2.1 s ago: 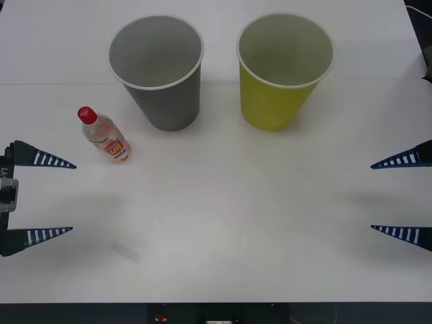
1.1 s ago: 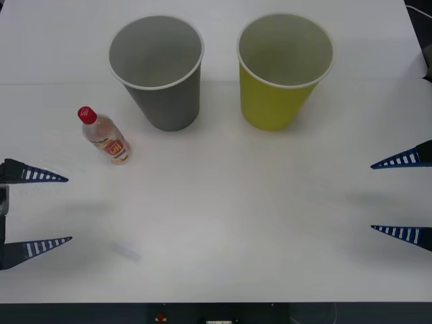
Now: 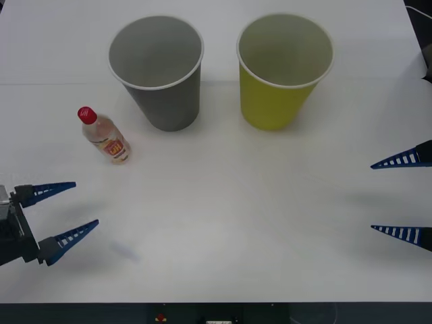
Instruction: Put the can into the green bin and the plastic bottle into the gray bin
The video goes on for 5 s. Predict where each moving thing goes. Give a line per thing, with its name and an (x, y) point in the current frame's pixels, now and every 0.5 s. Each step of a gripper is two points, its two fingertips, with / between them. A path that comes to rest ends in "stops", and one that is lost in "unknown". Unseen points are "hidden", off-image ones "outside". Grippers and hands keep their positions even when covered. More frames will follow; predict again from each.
plastic bottle with red cap: (106, 136) (106, 136) (106, 136) (106, 136) (106, 136) (106, 136) (105, 136) (102, 135) (98, 139) (94, 149) (86, 152)
robot's left gripper: (97, 218)/(77, 184) (107, 197)/(79, 175) (101, 179)/(69, 169) (106, 163)/(75, 156) (120, 148)/(88, 143) (126, 136)/(93, 133) (129, 136)/(98, 133) (117, 134)/(110, 134) (120, 135)/(114, 134) (115, 153)/(111, 151) (112, 162)/(107, 161)

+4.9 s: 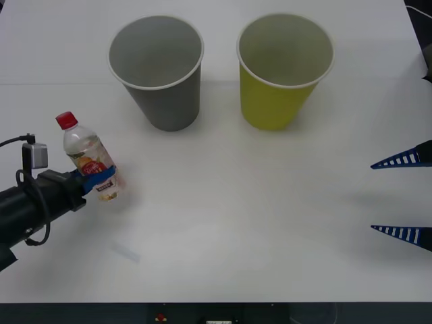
plastic bottle with red cap: (91, 159) (73, 135) (63, 101) (52, 59) (80, 31) (119, 7) (139, 11) (159, 78) (155, 75) (173, 68) (165, 74)
robot's left gripper: (113, 163)/(108, 162) (97, 144)/(91, 143) (89, 112)/(82, 111) (74, 78)/(66, 75) (95, 32)/(88, 30) (137, 17)/(130, 15) (156, 22)/(144, 17) (174, 29)/(137, 12) (148, 44)/(112, 17) (128, 87)/(93, 51) (100, 116)/(68, 74)

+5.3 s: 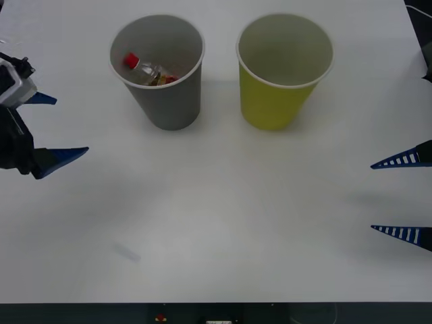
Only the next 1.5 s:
robot's left gripper: (85, 153)/(59, 108) (57, 221)/(56, 166) (66, 233)/(71, 175) (63, 232)/(67, 175)

